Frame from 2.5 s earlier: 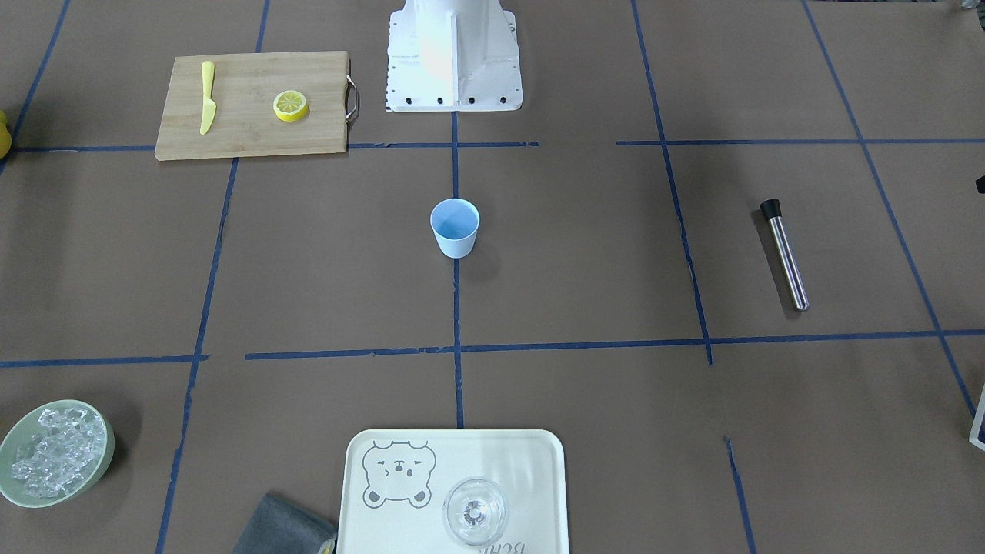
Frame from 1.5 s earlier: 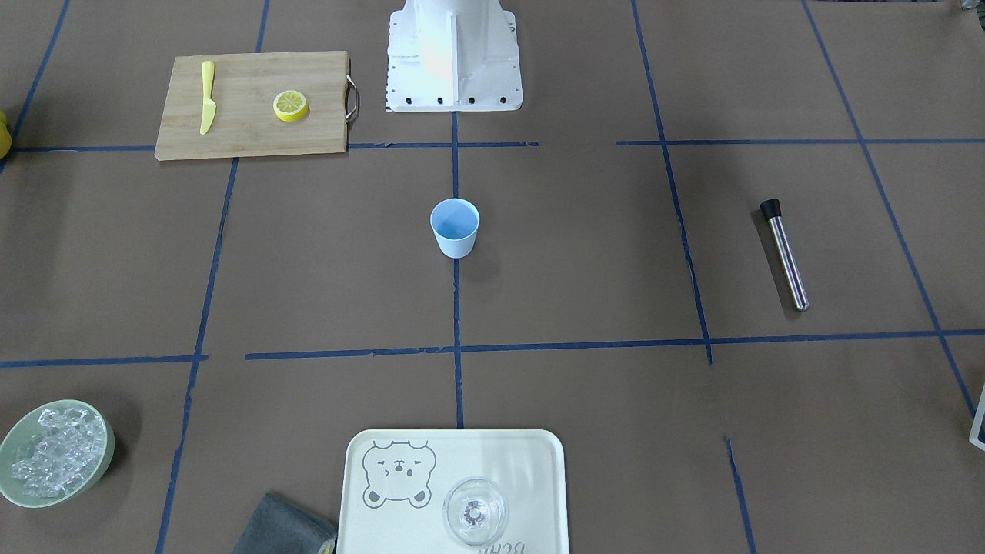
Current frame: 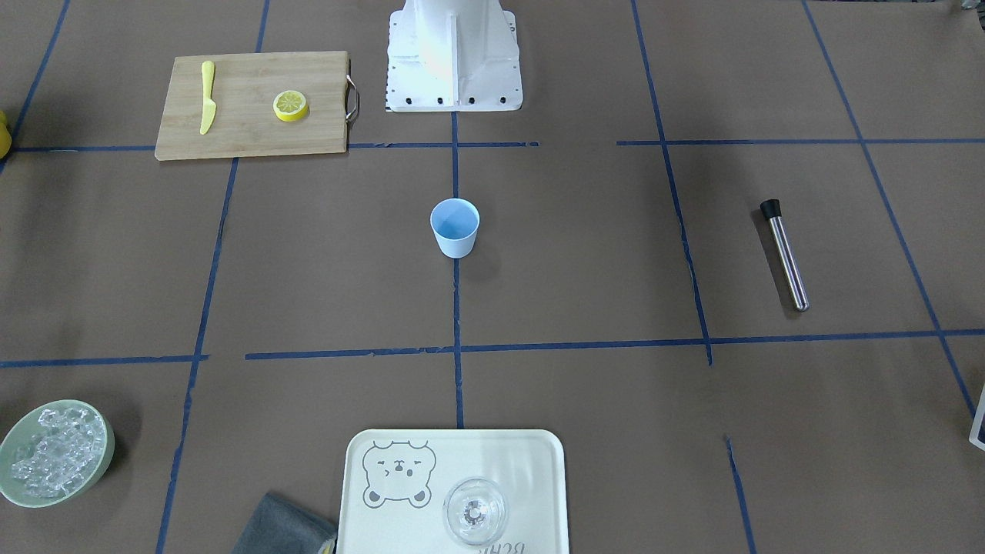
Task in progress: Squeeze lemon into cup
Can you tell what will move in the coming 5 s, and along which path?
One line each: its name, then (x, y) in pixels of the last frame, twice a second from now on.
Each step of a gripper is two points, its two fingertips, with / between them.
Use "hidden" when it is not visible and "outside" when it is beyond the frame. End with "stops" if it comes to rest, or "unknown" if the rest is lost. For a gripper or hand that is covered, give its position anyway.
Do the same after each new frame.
robot's right gripper: outside (132, 214)/(85, 225) (224, 152)/(179, 161) (272, 117)/(226, 122) (295, 101)/(249, 106) (298, 106)/(252, 111) (304, 107)/(258, 112) (307, 104)/(261, 109) stops

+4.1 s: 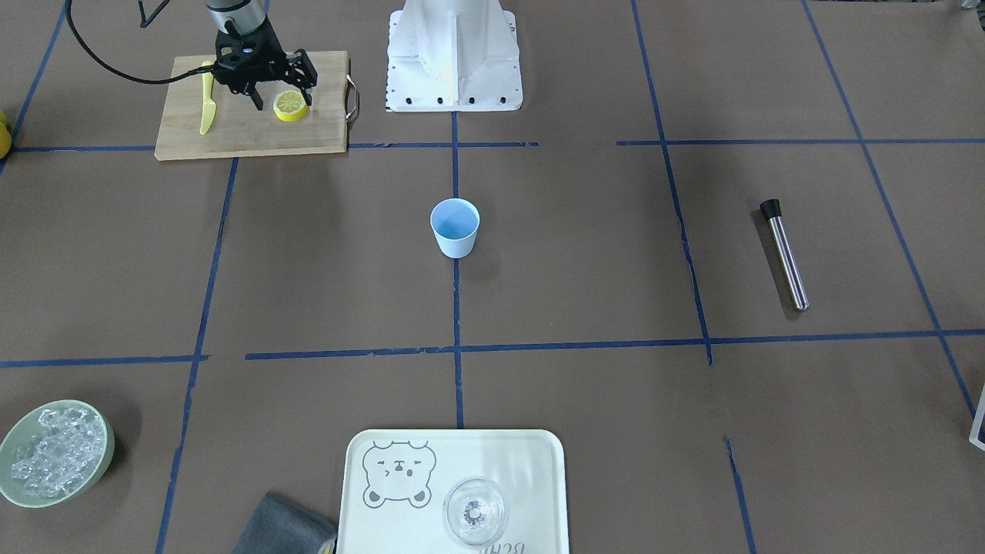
lemon slice: (289, 103) (289, 103) (289, 103) (289, 102) (288, 101) (290, 101) (296, 105) (339, 130) (397, 163) (432, 194) (450, 214)
robot's right gripper: (308, 105)/(263, 109) (310, 104)/(267, 108) (309, 105)/(269, 109) (305, 108)/(275, 110) (305, 107)/(277, 109) (304, 107)/(277, 109) (308, 114)/(286, 116) (349, 134)/(326, 136) (417, 174)/(393, 174) (462, 218)/(437, 215) (466, 223)/(437, 220)

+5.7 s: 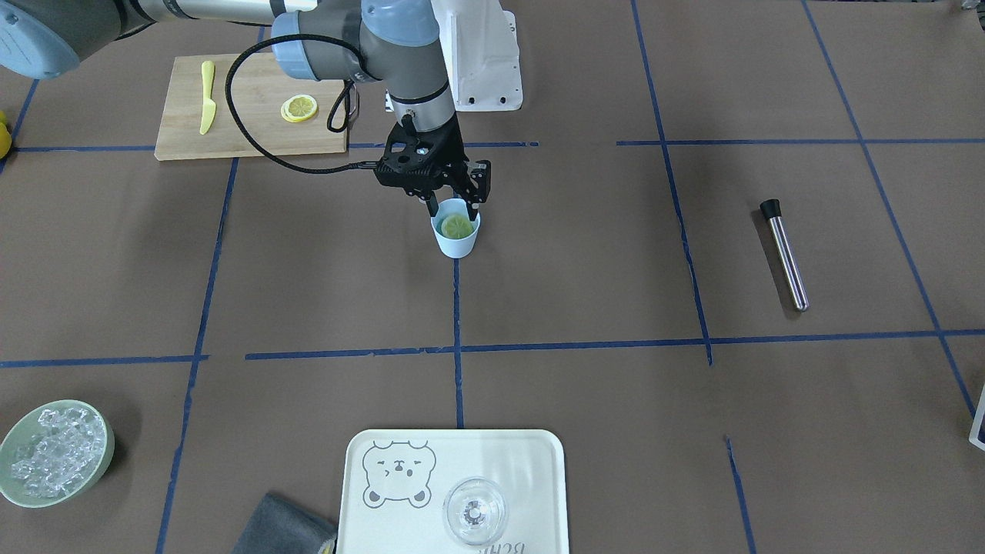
steel muddler with black tip: (785, 255) (785, 255) (785, 255) (785, 255) (785, 255) (781, 255) (772, 252) (762, 249) (709, 243) (592, 226) (499, 196)
robot's left gripper: outside outside (940, 244)/(889, 227) (839, 251)/(792, 242) (826, 265)/(778, 262) (801, 277)/(756, 275) (784, 277)/(758, 275) (774, 275)/(759, 273) (734, 264)/(718, 259) (589, 237)/(571, 226) (487, 182)/(468, 168)
robot's right gripper: (471, 218)/(436, 214) (472, 214)/(431, 211) (406, 209)/(364, 206) (332, 208)/(278, 203) (283, 215)/(227, 211) (281, 216)/(225, 212) (283, 217)/(227, 212) (282, 220)/(226, 214) (279, 219)/(223, 214) (251, 224)/(194, 218) (218, 230)/(159, 224)

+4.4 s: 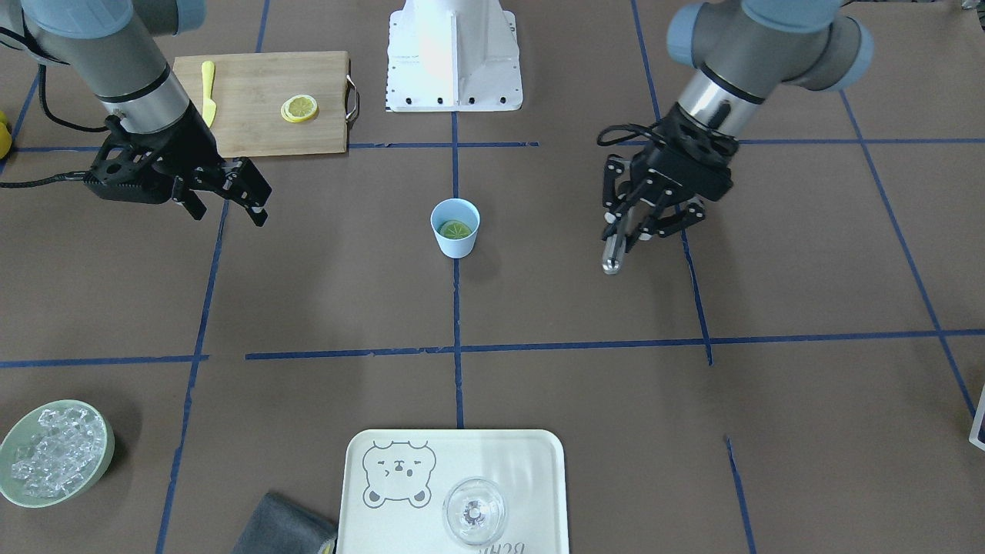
steel muddler with black tip: (617, 234) (525, 204) (441, 179) (448, 198) (447, 204) (446, 210) (446, 212) (445, 214) (435, 192) (461, 221) (541, 270)
robot's left gripper: (632, 251)/(615, 242) (514, 191)/(495, 177) (444, 191)/(426, 178) (450, 208)/(431, 197) (447, 215)/(429, 206) (447, 224)/(430, 215) (449, 228)/(433, 220) (446, 223)/(430, 215) (428, 190)/(410, 180) (457, 226)/(437, 217) (544, 295)/(524, 286)
robot's right gripper: (262, 222)/(205, 216) (224, 228)/(165, 223) (210, 231)/(151, 226) (202, 228)/(143, 223) (180, 222)/(120, 220) stops

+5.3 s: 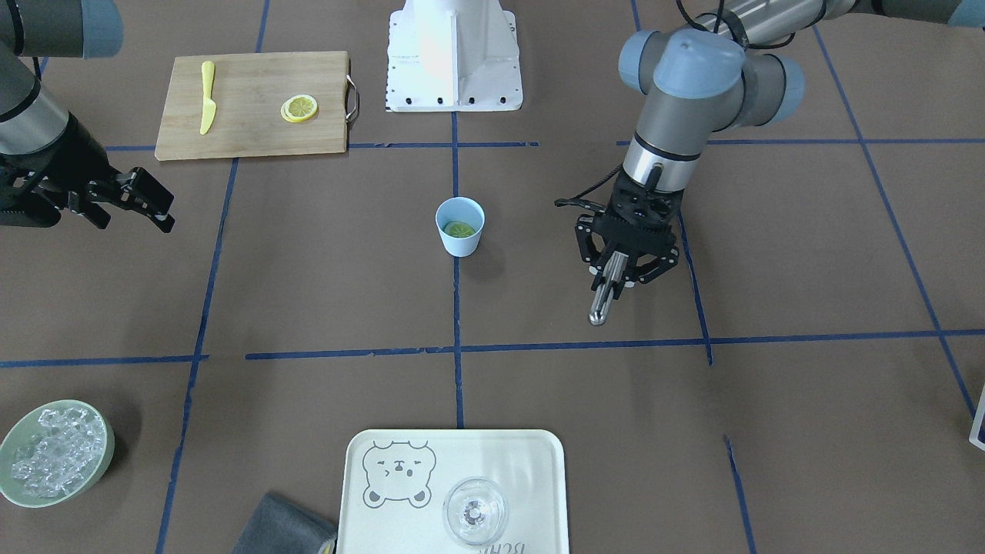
steel muddler with black tip: (610, 285) (693, 266) (776, 248) (798, 250) stops
robot's left gripper: (612, 298)/(594, 291) (740, 290)/(723, 287) (794, 266)/(778, 265) (803, 270)/(788, 270) (809, 275)/(794, 275) (812, 275)/(793, 276) (822, 277)/(791, 276) (947, 275)/(910, 269) outside outside outside
robot's right gripper: (168, 227)/(108, 224) (110, 231)/(47, 229) (69, 234)/(5, 234) (67, 235)/(3, 235) (68, 234)/(4, 234) (68, 234)/(4, 233) (69, 234)/(5, 234) (14, 243)/outside outside outside outside

